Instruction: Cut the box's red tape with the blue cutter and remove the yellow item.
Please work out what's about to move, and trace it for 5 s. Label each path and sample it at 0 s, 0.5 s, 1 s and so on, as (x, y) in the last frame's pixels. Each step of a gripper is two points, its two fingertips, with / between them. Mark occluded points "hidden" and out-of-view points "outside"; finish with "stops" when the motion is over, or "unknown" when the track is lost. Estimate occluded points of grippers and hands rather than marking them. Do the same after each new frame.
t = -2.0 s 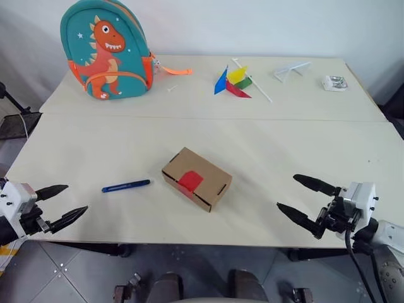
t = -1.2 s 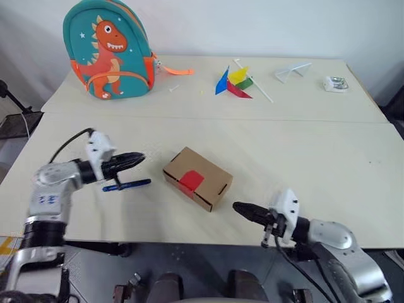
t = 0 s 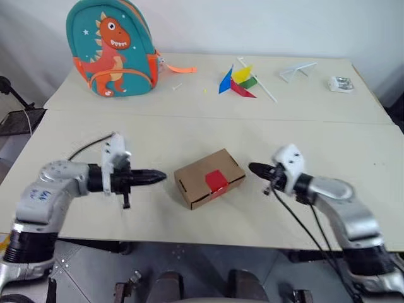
left gripper: (166, 175)/(166, 177) (179, 151)/(179, 153) (184, 171)/(184, 174) (172, 171)/(172, 173) (155, 168)/(155, 170) (119, 167)/(122, 171) (43, 179)/(62, 199) (103, 176)/(108, 203) (117, 178)/(120, 197) (120, 181)/(121, 192) (122, 184)/(122, 189)
right gripper: (249, 165)/(249, 167) (232, 194)/(232, 197) (233, 178)/(233, 181) (234, 164)/(234, 165) (237, 150)/(237, 152) (246, 145)/(244, 151) (244, 173)/(242, 217) (242, 174)/(239, 220) (245, 178)/(242, 221) stops

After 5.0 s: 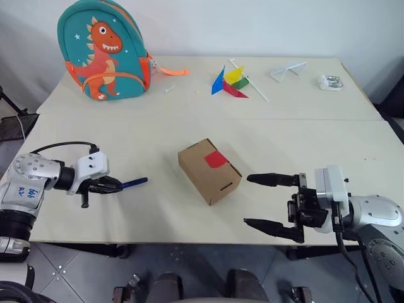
blue cutter: (124, 185) (156, 195) (188, 206) (206, 213) (210, 215) (211, 215) (212, 215) (212, 215) (212, 215) (214, 213) (225, 204)
left gripper: (122, 184)/(122, 189) (154, 194)/(154, 199) (186, 204)/(185, 209) (203, 211)/(202, 216) (204, 212)/(203, 217) (205, 213)/(204, 218) (205, 213)/(204, 218) (205, 212)/(205, 217) (205, 212)/(205, 217) (207, 210)/(206, 215) (217, 199)/(215, 204)
right gripper: (247, 178)/(244, 220) (258, 191)/(254, 225) (269, 204)/(264, 230) (262, 210)/(259, 223) (235, 209)/(234, 216) (221, 212)/(221, 215) (216, 213)/(216, 216) (209, 213)/(209, 216) (209, 212)/(209, 215) (210, 210)/(209, 215) (237, 196)/(230, 209)

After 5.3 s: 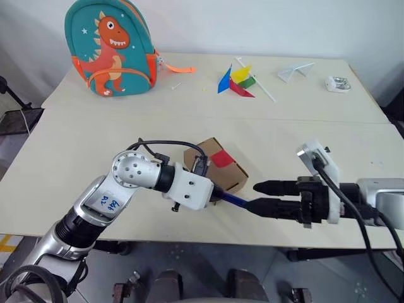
blue cutter: (231, 199) (237, 196) (237, 196) (235, 193) (239, 183) (253, 165) (250, 149) (245, 150) (243, 153) (241, 150) (240, 152)
left gripper: (223, 193)/(221, 198) (232, 191)/(229, 196) (231, 190)/(228, 195) (231, 182)/(226, 199) (214, 159)/(210, 191) (198, 148)/(198, 163) (206, 154)/(206, 156) (206, 155)/(206, 157) (207, 157)/(207, 159) stops
right gripper: (253, 187)/(243, 206) (235, 190)/(227, 197) (230, 191)/(225, 195) (227, 191)/(225, 194) (238, 185)/(237, 187) (256, 170)/(255, 173) (250, 153)/(249, 156) (242, 152)/(242, 155) (241, 156)/(240, 158) (238, 152)/(237, 155) (237, 154)/(236, 157)

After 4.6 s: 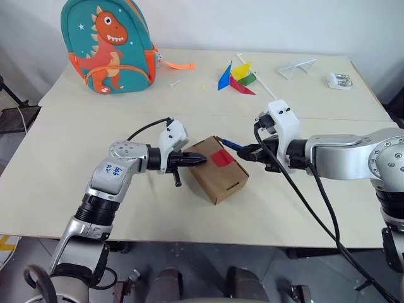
blue cutter: (241, 149) (240, 152) (241, 155) (242, 158) (242, 162) (243, 161) (248, 160) (254, 160) (249, 159) (249, 161) (253, 164)
left gripper: (207, 158)/(207, 160) (206, 159)/(206, 161) (208, 160)/(208, 162) (209, 161)/(209, 163) (212, 162)/(212, 164) (213, 162)/(213, 164) stops
right gripper: (238, 151)/(237, 154) (237, 155)/(235, 157) (238, 158)/(237, 161) (239, 162)/(239, 164) (238, 166)/(237, 169) (240, 166)/(239, 169) (245, 166)/(245, 169) (251, 168)/(250, 170) (246, 166)/(245, 169) (246, 168)/(245, 171) (250, 173)/(249, 175)

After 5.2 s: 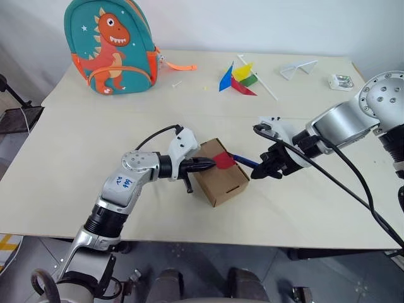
blue cutter: (255, 165) (258, 170) (260, 175) (255, 172) (260, 177) (262, 178) (259, 177) (256, 174) (257, 176) (265, 182) (263, 171)
right gripper: (251, 175)/(251, 177) (254, 182)/(254, 184) (257, 188)/(257, 190) (251, 185)/(252, 188) (257, 191)/(258, 194) (258, 193)/(259, 196) (256, 192)/(257, 194) (254, 189)/(255, 192) (255, 190)/(257, 193) (263, 198)/(264, 200) (259, 184)/(260, 187)

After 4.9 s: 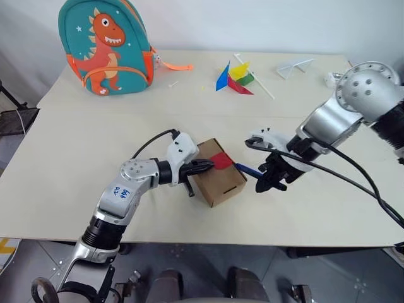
cardboard box with red tape: (215, 172) (215, 172) (215, 172) (215, 172) (214, 173) (211, 174) (209, 174) (207, 174) (204, 174) stops
blue cutter: (258, 176) (283, 151) (323, 157) (324, 168) stops
left gripper: (215, 163)/(215, 165) (211, 165)/(211, 167) (207, 165)/(207, 167) (179, 159)/(179, 160) (170, 170)/(170, 172) (181, 178)/(181, 180) (190, 184)/(190, 186) (186, 186)/(186, 188) (183, 186)/(183, 188) (182, 181)/(182, 182) (190, 170)/(190, 172)
right gripper: (256, 189)/(257, 192) (273, 164)/(273, 166) (312, 166)/(311, 168) (324, 150)/(312, 158) (292, 157)/(284, 165) (260, 173)/(257, 178) (234, 191)/(234, 193) (228, 197)/(228, 199) (223, 200)/(223, 202) (225, 192)/(225, 194) (220, 175)/(220, 177)

